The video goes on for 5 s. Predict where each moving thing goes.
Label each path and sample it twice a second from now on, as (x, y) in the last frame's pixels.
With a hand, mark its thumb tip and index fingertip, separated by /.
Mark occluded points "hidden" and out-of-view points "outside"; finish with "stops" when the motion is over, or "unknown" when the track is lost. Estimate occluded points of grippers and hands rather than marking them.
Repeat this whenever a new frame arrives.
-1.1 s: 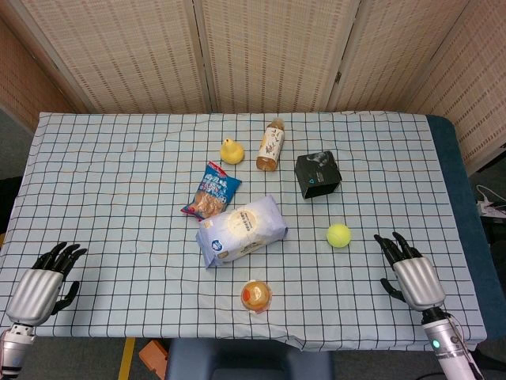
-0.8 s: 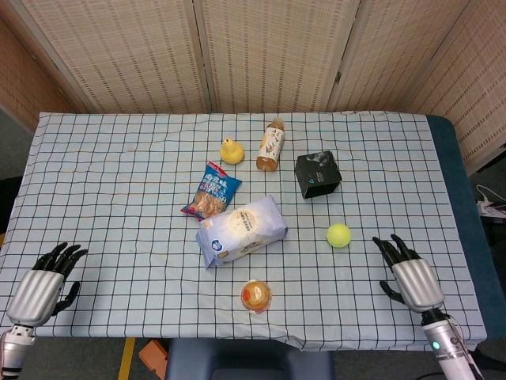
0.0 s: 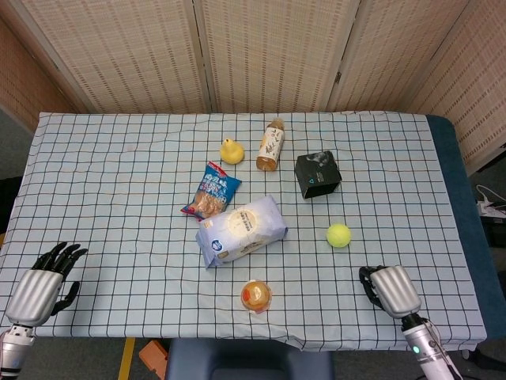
yellow tennis ball: (338, 235) (338, 235) (338, 235) (338, 234) (335, 225) (332, 217) (327, 211) (326, 208) (326, 205) (322, 197) (319, 195)
right robot hand: (363, 273)/(364, 269) (343, 258)/(347, 262) (342, 252)/(347, 255) (341, 246)/(346, 249) (339, 238)/(343, 241) (336, 230)/(340, 233) (330, 223)/(335, 226) (325, 217)/(330, 220) (324, 215)/(329, 217) (320, 231)/(314, 215) (319, 231)/(312, 202)

